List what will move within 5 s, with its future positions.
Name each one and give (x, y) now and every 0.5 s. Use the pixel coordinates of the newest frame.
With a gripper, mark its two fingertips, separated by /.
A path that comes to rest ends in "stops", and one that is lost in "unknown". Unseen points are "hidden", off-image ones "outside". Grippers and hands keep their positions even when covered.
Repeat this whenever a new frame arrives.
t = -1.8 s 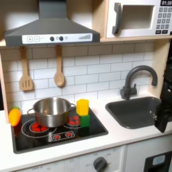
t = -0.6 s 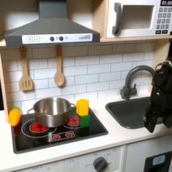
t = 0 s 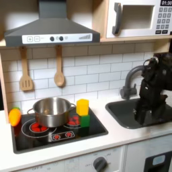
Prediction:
gripper: (139, 122)/(152, 117) (131, 114)/(143, 109) (123, 109)/(134, 104) (119, 106)/(130, 101) (114, 104)/(125, 100) (110, 104)/(121, 101) (106, 106)/(116, 102) (102, 104)/(113, 100) (97, 105)/(107, 100) (92, 104)/(102, 100) (88, 105)/(99, 100)

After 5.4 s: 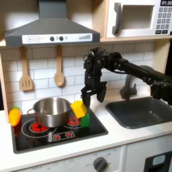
yellow hexagonal block: (79, 109) (63, 127) stops
green cube: (84, 119) (85, 119) (85, 119) (85, 119) (86, 119) (86, 119) (85, 119) (85, 119) (86, 118) (88, 113) (87, 102)
gripper: (85, 106)/(96, 101) (84, 105)/(95, 100) (83, 107)/(94, 102) (81, 110)/(91, 105) (80, 115)/(90, 110) (77, 121)/(87, 116) (76, 124)/(87, 119) (79, 124)/(85, 121) (79, 123)/(85, 121) (82, 116)/(88, 113) (81, 105)/(87, 103)

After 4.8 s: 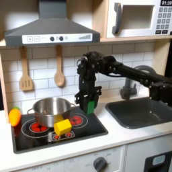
green cube: (89, 106) (85, 98) (76, 99) (69, 101) (65, 99) (60, 104) (56, 107) (56, 111) (53, 114) stops
gripper: (83, 110)/(88, 107) (79, 100)/(85, 98) (71, 103)/(76, 100) (63, 104)/(68, 101) (60, 103)/(65, 100) (54, 107)/(59, 105) (49, 110)/(55, 107) (49, 114)/(55, 111) (47, 116)/(56, 112) (44, 117)/(55, 111) (45, 111)/(55, 105)

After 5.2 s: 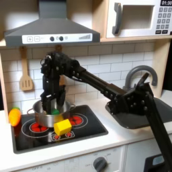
gripper: (45, 111)/(56, 105) (49, 111)/(59, 105) (55, 108)/(65, 102) (65, 109)/(76, 103) (78, 110)/(89, 105) (88, 114)/(100, 109) (91, 122)/(104, 116) (97, 128)/(111, 122) (107, 129)/(120, 123) stops

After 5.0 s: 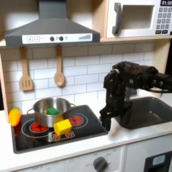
gripper: (107, 128)/(121, 123) (107, 129)/(121, 123) (107, 128)/(121, 123) (107, 128)/(121, 123) (107, 128)/(121, 123) (108, 132)/(122, 127) (106, 132)/(120, 127) (103, 126)/(112, 123) (105, 119)/(106, 119) (102, 110)/(102, 110) (97, 102)/(97, 102)

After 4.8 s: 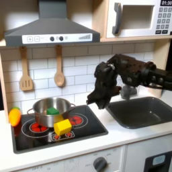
gripper: (99, 106)/(99, 106) (93, 96)/(93, 96) (89, 89)/(89, 89) (88, 85)/(88, 85) (86, 79)/(86, 79) (77, 74)/(77, 74) (75, 69)/(75, 69) (77, 64)/(77, 64) (74, 60)/(74, 60) (69, 56)/(69, 56) (67, 55)/(67, 55)

